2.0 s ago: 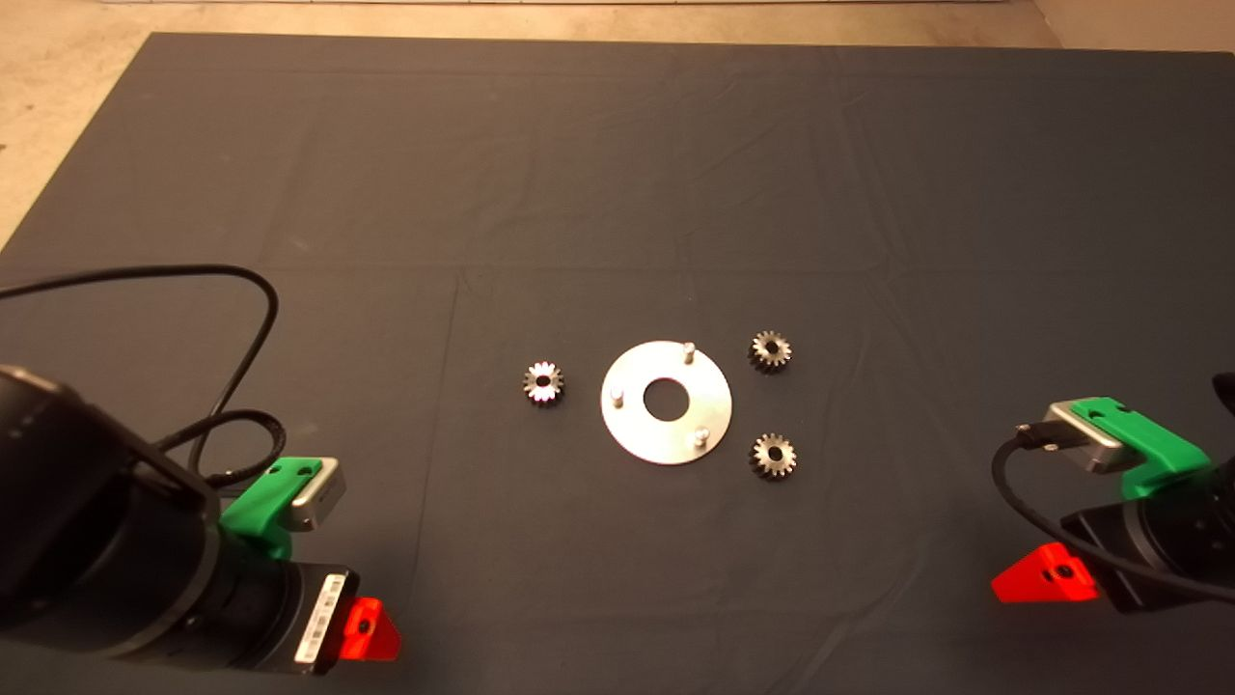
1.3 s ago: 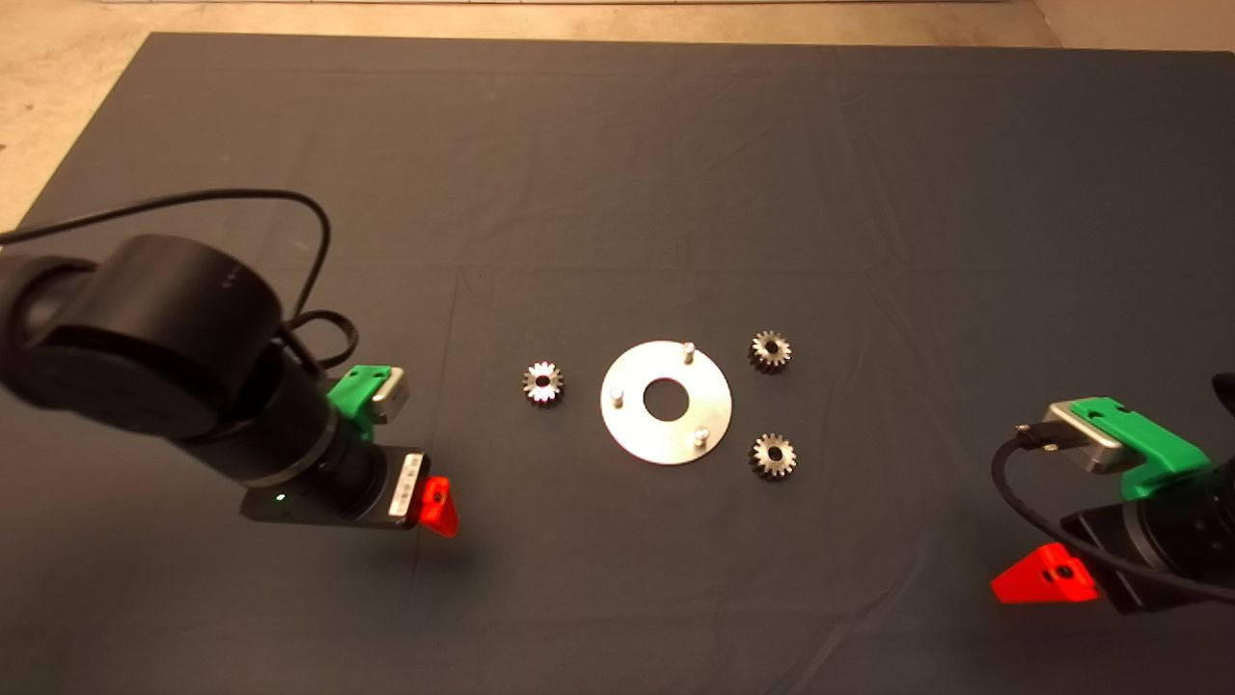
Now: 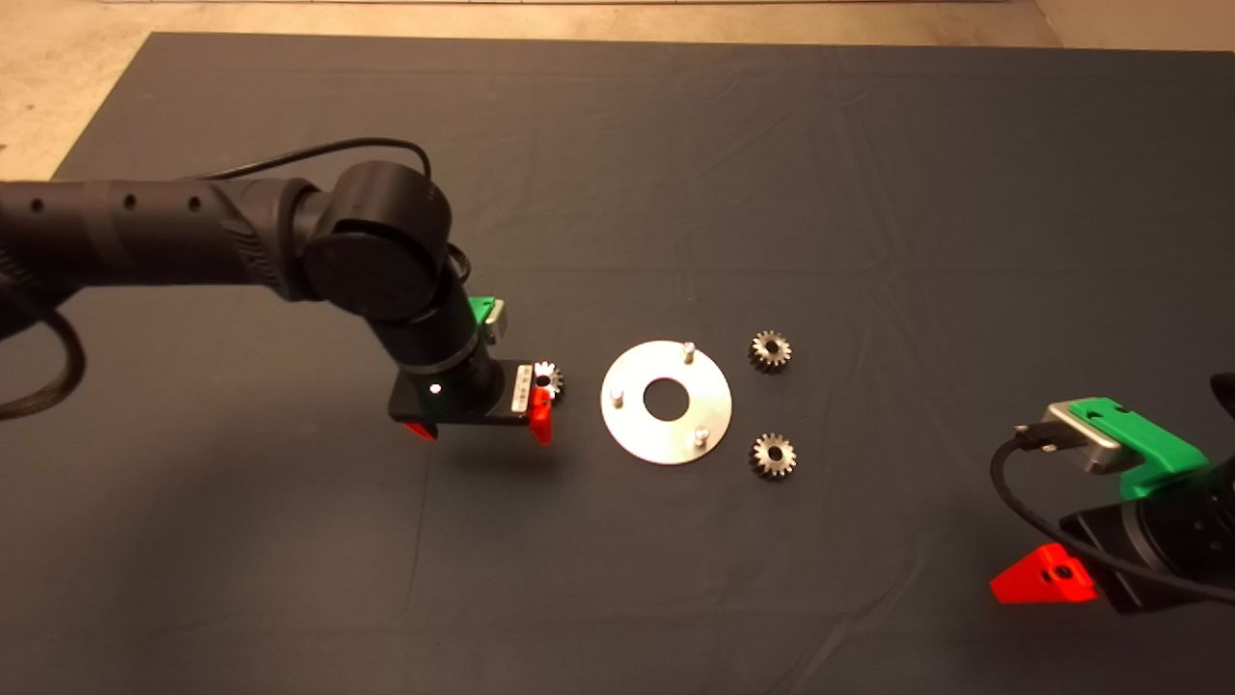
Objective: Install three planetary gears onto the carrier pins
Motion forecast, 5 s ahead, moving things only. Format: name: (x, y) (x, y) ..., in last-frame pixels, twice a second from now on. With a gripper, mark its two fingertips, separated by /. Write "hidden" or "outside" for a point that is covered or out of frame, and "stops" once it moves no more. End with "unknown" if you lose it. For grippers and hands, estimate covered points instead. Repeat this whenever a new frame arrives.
robot's left gripper: (440, 443)/(536, 440) (494, 420)/(586, 421) (512, 406)/(601, 410) (507, 425)/(592, 433) (505, 417)/(588, 426) (499, 405)/(581, 413) (499, 402)/(581, 410) (500, 397)/(581, 405) (501, 388)/(581, 396) stops

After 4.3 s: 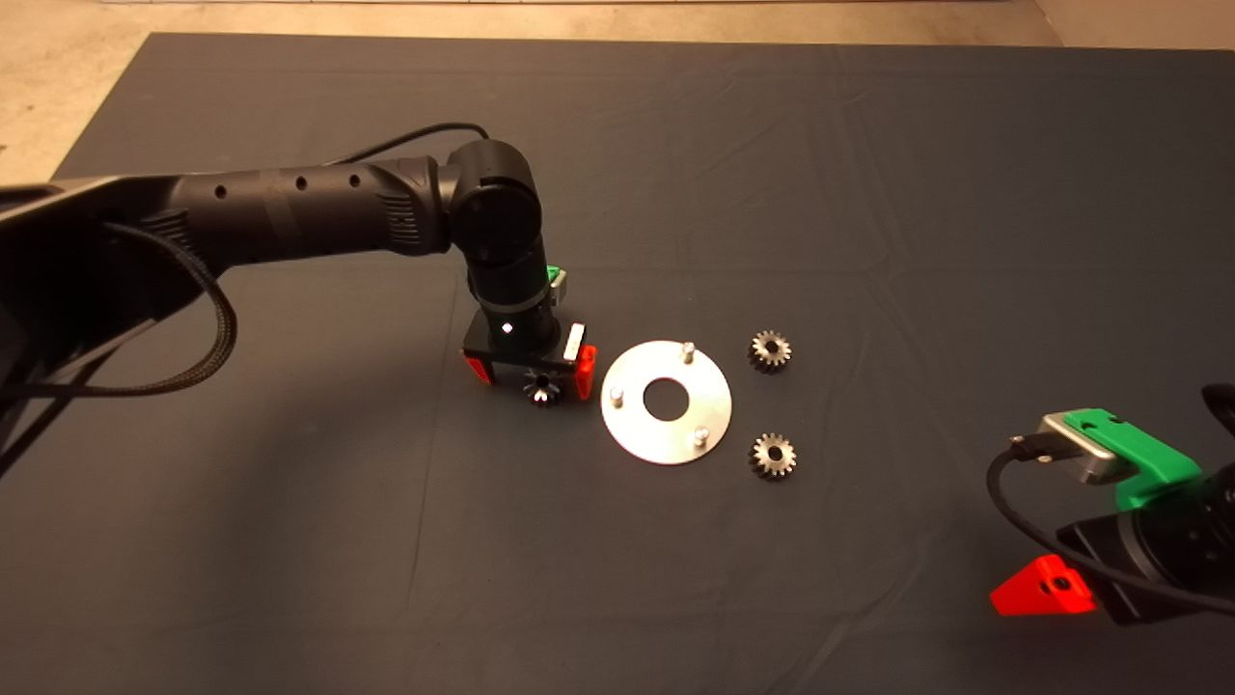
robot's left gripper: (501, 386)/(581, 394) (510, 387)/(588, 396) (513, 387)/(585, 395) (516, 387)/(581, 395) (520, 388)/(577, 394) (525, 388)/(572, 394) (529, 389)/(568, 393) (530, 387)/(563, 390) (531, 388)/(560, 391) (531, 383)/(560, 386) (535, 367)/(566, 371)

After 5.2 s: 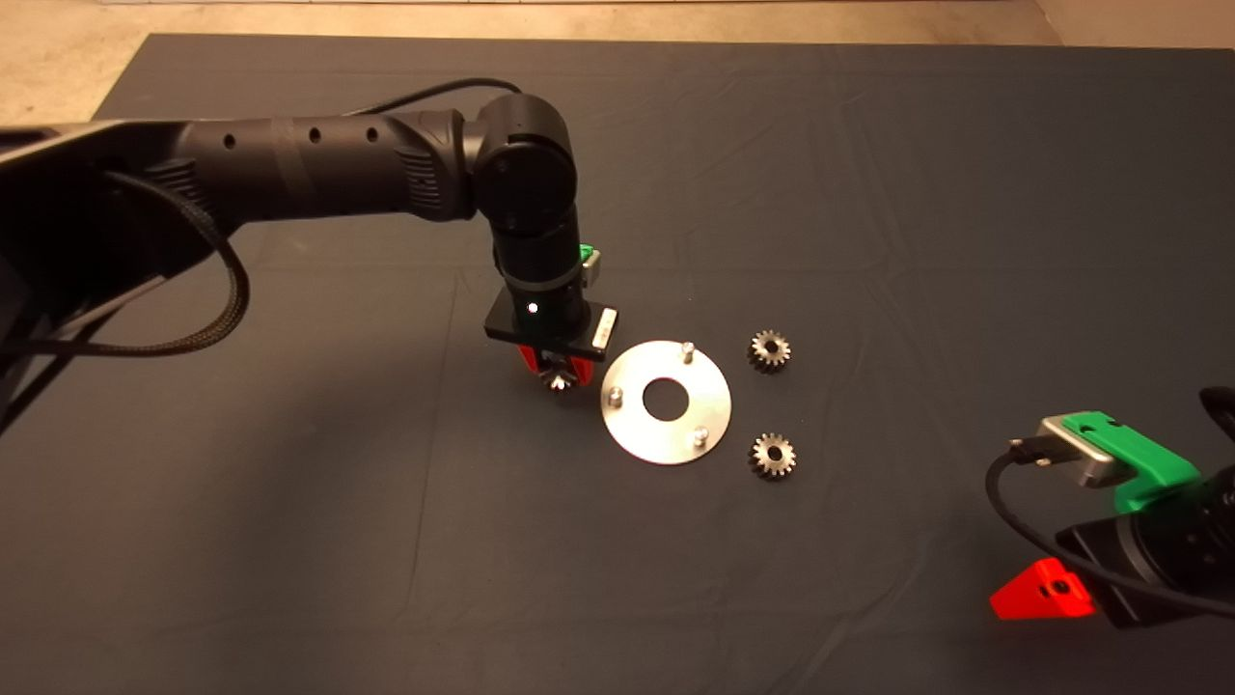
small silver gear: (558, 373) (574, 385) (600, 390) (603, 388) (610, 386) (620, 387) stops
robot's left gripper: (549, 375)/(580, 380) (564, 387)/(595, 393) (594, 389)/(625, 397) (593, 385)/(625, 392) (600, 385)/(631, 392) (608, 387)/(639, 395) stops

